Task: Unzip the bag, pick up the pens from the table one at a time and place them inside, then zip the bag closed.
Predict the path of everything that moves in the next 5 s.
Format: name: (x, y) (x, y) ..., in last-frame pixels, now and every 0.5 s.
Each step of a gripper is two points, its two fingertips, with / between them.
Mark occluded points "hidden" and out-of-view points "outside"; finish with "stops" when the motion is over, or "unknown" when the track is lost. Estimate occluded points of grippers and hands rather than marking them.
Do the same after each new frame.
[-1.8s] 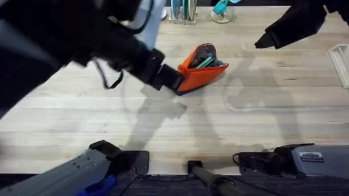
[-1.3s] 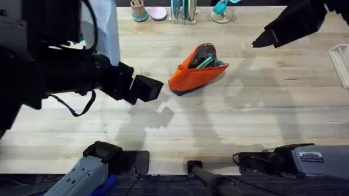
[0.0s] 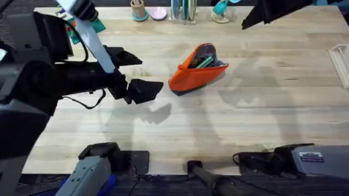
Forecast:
robot's left gripper: (142, 62)/(161, 80) (149, 65)/(163, 84) stops
robot's right gripper: (245, 22)/(265, 14) (242, 24)/(269, 19) (211, 37)/(239, 22) (189, 53)/(211, 34) (180, 60)/(198, 41) (174, 67)/(190, 49) (173, 71)/(188, 55) (175, 74)/(187, 61) (178, 71)/(185, 64) (182, 68)/(182, 67) (182, 68)/(182, 68)

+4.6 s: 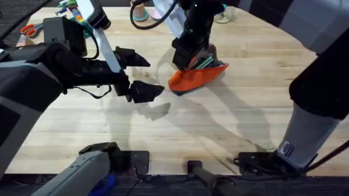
robot's left gripper: (150, 65)/(163, 85) (150, 65)/(163, 85) (150, 65)/(163, 85) (150, 65)/(163, 85) (149, 65)/(162, 84) (149, 64)/(162, 83) (153, 69)/(163, 85) (165, 68)/(169, 87) (176, 68)/(177, 86) (176, 76)/(177, 77) (176, 76)/(176, 76)
robot's right gripper: (182, 68)/(182, 68) (182, 68)/(182, 68) (182, 66)/(182, 66) (181, 60)/(181, 60) stops

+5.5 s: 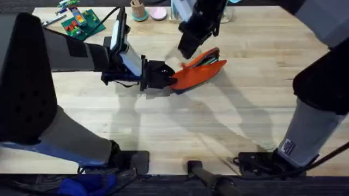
robot's right gripper: (187, 56)/(187, 56) (198, 52)/(198, 52) (209, 47)/(209, 47) (204, 48)/(214, 41) (198, 33)/(213, 16) (192, 48)/(197, 24) (185, 60)/(186, 37) (183, 71)/(183, 49) (182, 75)/(181, 54) (180, 80)/(180, 63) (180, 79)/(180, 66)

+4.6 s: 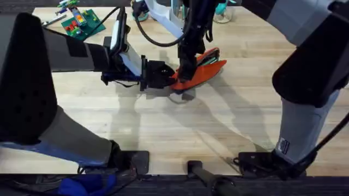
robot's right gripper: (180, 80)/(180, 63) (180, 78)/(180, 67) (180, 72)/(180, 72) (180, 72)/(180, 72) (180, 68)/(180, 68) (182, 61)/(182, 61) (186, 57)/(186, 57) (187, 58)/(187, 58) (193, 59)/(193, 59) (193, 57)/(194, 57) (198, 54)/(198, 54)

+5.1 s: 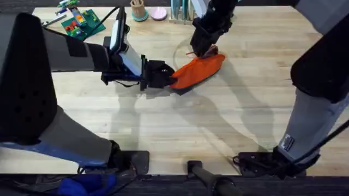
robot's left gripper: (177, 76)/(177, 76) (177, 76)/(177, 76) (177, 76)/(177, 76) (177, 77)/(177, 77) (177, 77)/(177, 77) (177, 77)/(177, 77) (177, 77)/(177, 77) (177, 77)/(177, 77) (177, 77)/(177, 77) (177, 74)/(177, 80) (176, 66)/(178, 88)
robot's right gripper: (199, 53)/(199, 53) (206, 50)/(207, 50) (212, 47)/(213, 47) (217, 46)/(218, 46) (222, 45)/(222, 45) (225, 50)/(226, 50) (229, 53)/(229, 53) (231, 52)/(231, 52) (231, 53)/(237, 52) (232, 51)/(250, 48) (238, 43)/(258, 38)

